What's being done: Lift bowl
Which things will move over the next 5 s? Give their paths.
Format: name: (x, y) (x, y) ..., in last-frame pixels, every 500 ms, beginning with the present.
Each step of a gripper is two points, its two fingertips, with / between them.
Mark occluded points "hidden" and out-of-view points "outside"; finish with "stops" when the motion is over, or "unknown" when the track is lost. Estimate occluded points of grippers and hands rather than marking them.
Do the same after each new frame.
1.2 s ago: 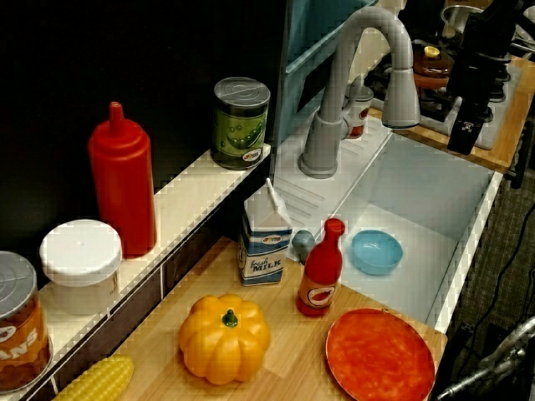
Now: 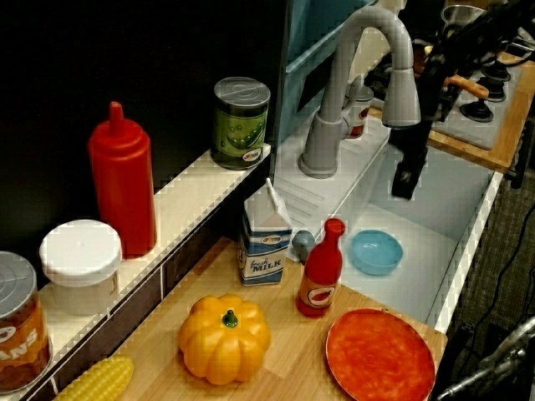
blue bowl: (376, 252) (376, 252) (376, 252) (376, 252) (376, 252) (376, 252) (376, 252) (376, 250) (375, 249) (400, 221) (423, 189)
black robot gripper: (400, 198)/(410, 187) (396, 214)/(407, 201) (392, 230)/(404, 216) (388, 243)/(400, 227) (383, 244)/(396, 228) (378, 244)/(391, 229) (376, 244)/(388, 230) (378, 243)/(387, 233) (380, 242)/(385, 236) (405, 215)/(410, 208) (427, 183)/(432, 176)

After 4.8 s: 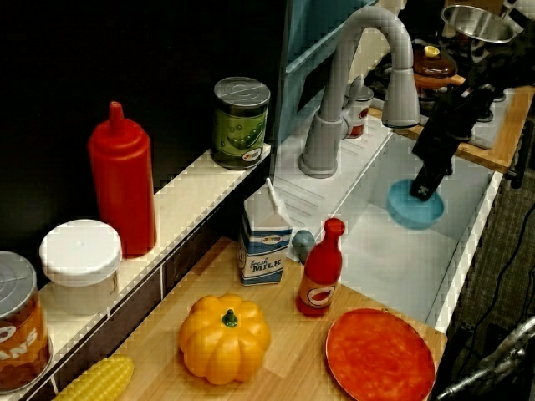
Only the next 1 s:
blue bowl: (415, 204) (434, 166) (445, 140)
black robot gripper: (420, 198)/(425, 191) (438, 160)/(443, 154) (448, 133)/(453, 128)

